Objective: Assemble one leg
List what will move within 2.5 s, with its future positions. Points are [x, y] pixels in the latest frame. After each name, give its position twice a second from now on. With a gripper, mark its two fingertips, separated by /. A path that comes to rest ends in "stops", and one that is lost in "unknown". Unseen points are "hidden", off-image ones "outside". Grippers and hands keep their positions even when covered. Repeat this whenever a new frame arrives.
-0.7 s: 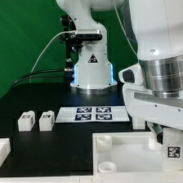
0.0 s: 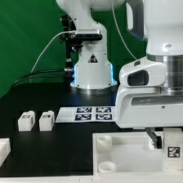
white table leg with marker: [173, 150] [174, 150] [174, 150] [173, 150] [170, 150] [168, 150]
white square tabletop: [141, 154] [141, 152] [141, 151] [140, 151] [138, 152] [136, 154]
gripper: [159, 148]/outside [168, 145]/outside [173, 145]/[181, 153] [176, 145]/[176, 154] [178, 140]/[177, 159] outside

